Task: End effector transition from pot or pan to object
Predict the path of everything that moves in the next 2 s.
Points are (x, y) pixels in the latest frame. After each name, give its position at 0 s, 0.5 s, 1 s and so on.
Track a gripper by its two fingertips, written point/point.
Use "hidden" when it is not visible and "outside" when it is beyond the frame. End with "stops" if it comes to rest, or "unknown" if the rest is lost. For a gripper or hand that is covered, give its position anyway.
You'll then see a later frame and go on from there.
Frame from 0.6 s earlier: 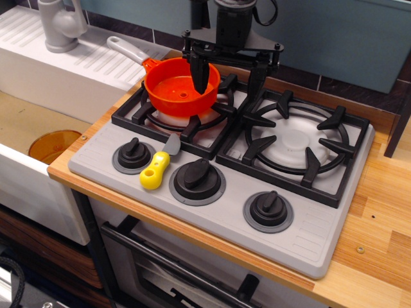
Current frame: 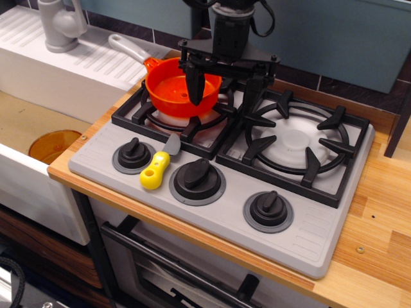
black robot gripper: (196, 105)/(246, 114) (186, 91)/(240, 101) (166, 105)/(219, 116) (143, 125)/(194, 138) (130, 137)/(179, 151)

